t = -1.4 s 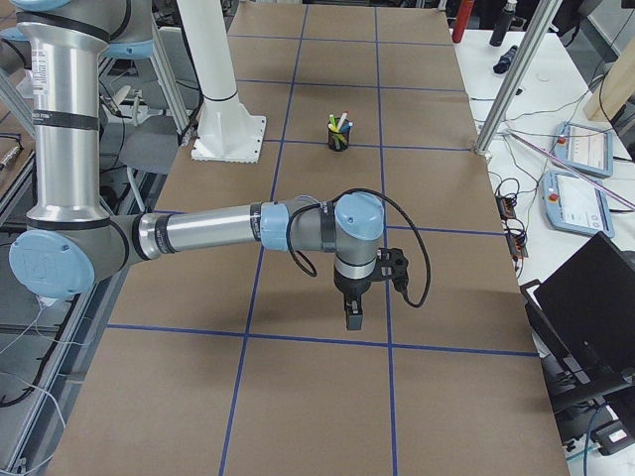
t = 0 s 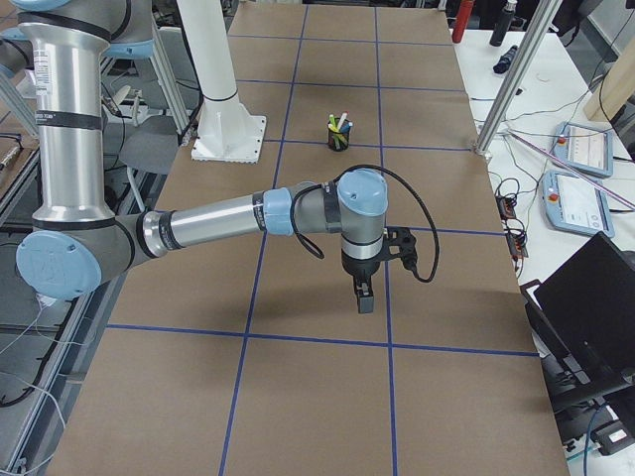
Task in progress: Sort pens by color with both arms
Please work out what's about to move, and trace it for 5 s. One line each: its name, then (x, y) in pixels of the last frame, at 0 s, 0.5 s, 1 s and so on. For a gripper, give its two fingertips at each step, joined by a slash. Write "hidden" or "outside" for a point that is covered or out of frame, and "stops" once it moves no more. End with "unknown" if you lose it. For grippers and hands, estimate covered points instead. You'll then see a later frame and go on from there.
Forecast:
robot's left gripper: outside outside outside outside outside (382, 9)/(377, 14) (375, 32)/(371, 38) (373, 36)/(368, 43) stops
robot's right gripper: (357, 277)/(363, 310) (367, 270)/(376, 303) (370, 248)/(381, 281) (372, 210)/(378, 243) (379, 183)/(380, 211) (382, 162)/(379, 188) (376, 135)/(371, 157) (367, 116)/(363, 136) (363, 107)/(359, 125) (360, 105)/(356, 121) (352, 113)/(351, 126)

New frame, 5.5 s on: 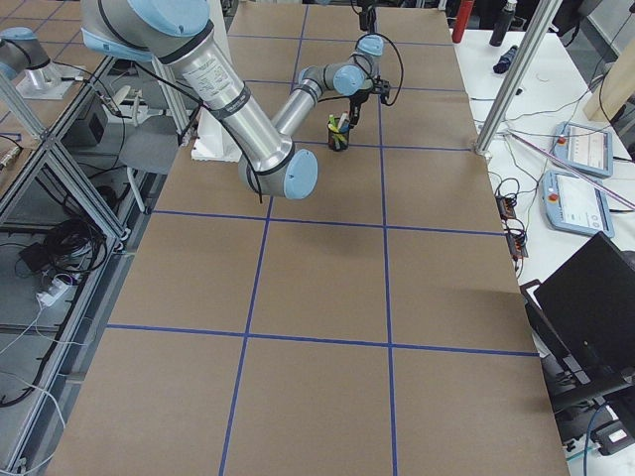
blue highlighter pen: (342, 134) (342, 134) (342, 134) (342, 134) (342, 134) (342, 132) (342, 126) (343, 113) (368, 107) (401, 126) (419, 147)
robot's right gripper: (351, 117)/(350, 128) (354, 118)/(353, 127) (352, 120)/(352, 129) (349, 121)/(349, 129) (348, 122)/(348, 128) (348, 122)/(348, 125) (347, 116)/(347, 119) (350, 100)/(350, 103) (370, 91)/(370, 95) (400, 110)/(400, 113) (431, 143)/(431, 146)

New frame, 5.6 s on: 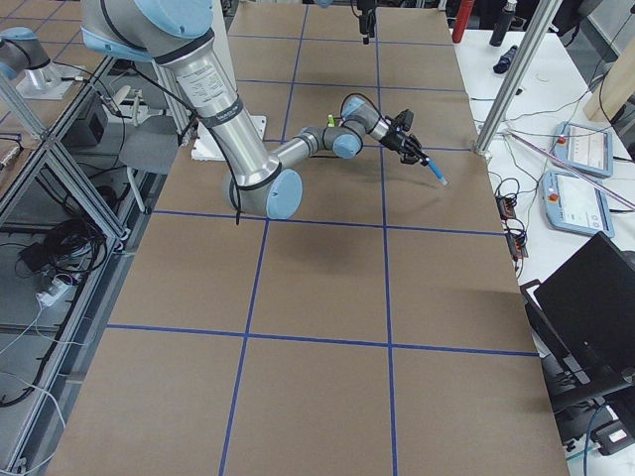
blue highlighter pen: (436, 172) (428, 175) (421, 179) (415, 182) stops
robot's left gripper: (371, 38)/(366, 44) (372, 39)/(367, 45) (372, 39)/(367, 46) (371, 41)/(366, 47) (371, 44)/(366, 50) (365, 56)/(361, 64) (364, 78)/(360, 88) (352, 99)/(347, 111) (341, 110)/(338, 118) (341, 112)/(339, 118) (346, 110)/(344, 116)
robot's right gripper: (429, 161)/(428, 164) (409, 167)/(408, 171) (404, 161)/(403, 168) (409, 148)/(407, 164) (417, 151)/(414, 170) (420, 150)/(420, 172) (420, 166)/(426, 190) (413, 184)/(426, 208) stops

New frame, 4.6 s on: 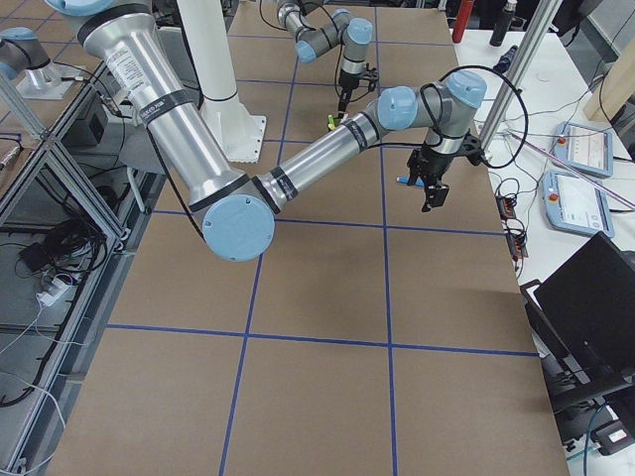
white marker with red cap: (339, 128) (339, 128) (339, 128) (339, 128) (339, 128) (339, 126) (338, 124) (341, 119) (353, 109) (366, 99) hidden
robot's left gripper: (342, 112)/(340, 117) (346, 110)/(344, 115) (346, 110)/(344, 116) (347, 112)/(344, 117) (346, 114)/(344, 118) (346, 114)/(345, 117) (345, 112)/(344, 114) (344, 104)/(343, 107) (352, 92)/(351, 94) (366, 81)/(365, 83) (390, 94)/(390, 96)

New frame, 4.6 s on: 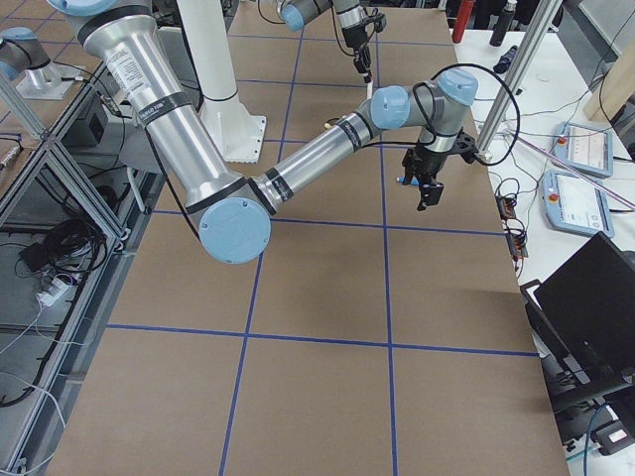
white marker with red cap: (369, 96) hidden hidden hidden hidden hidden (418, 171) stops
robot's left gripper: (371, 81)/(370, 83) (397, 97)/(397, 99) (419, 122)/(419, 124) (422, 140)/(422, 142) (423, 144)/(423, 147) (418, 146)/(418, 153) (413, 142)/(413, 155) (410, 129)/(408, 143) (406, 95)/(402, 111) (408, 42)/(401, 58) (409, 20)/(398, 33)
robot's right gripper: (406, 186)/(420, 209) (406, 187)/(420, 211) (406, 187)/(420, 211) (406, 188)/(420, 212) (407, 188)/(420, 212) (407, 188)/(420, 212) (407, 186)/(420, 210) (410, 176)/(420, 201) (411, 163)/(418, 187) (408, 142)/(409, 164) (394, 121)/(393, 142)

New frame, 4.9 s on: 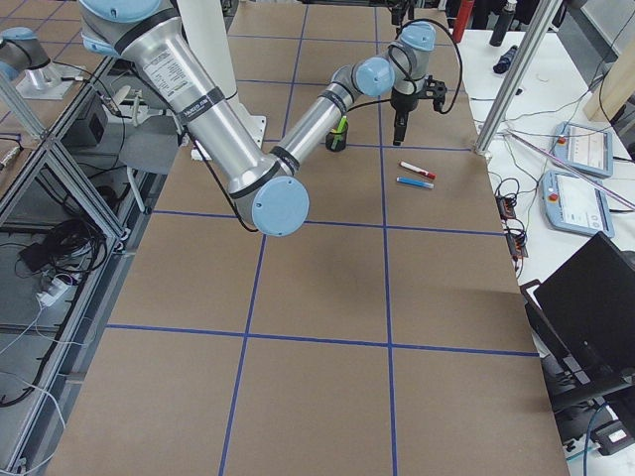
green highlighter pen: (338, 133) (338, 133) (338, 133) (338, 133) (338, 133) (338, 133) (338, 133) (338, 133) (338, 133) (345, 126) (352, 117)
robot's left gripper: (410, 21)/(399, 34) (403, 18)/(392, 27) (397, 15)/(385, 23) (398, 9)/(387, 17) stops
robot's right gripper: (398, 124)/(397, 145) (377, 109)/(375, 129) (364, 103)/(359, 119) (358, 104)/(351, 114) (351, 108)/(344, 115) (348, 118)/(343, 122) (344, 118)/(340, 121) (346, 117)/(343, 119) (346, 119)/(343, 121) (346, 119)/(344, 120) (348, 115)/(347, 116)

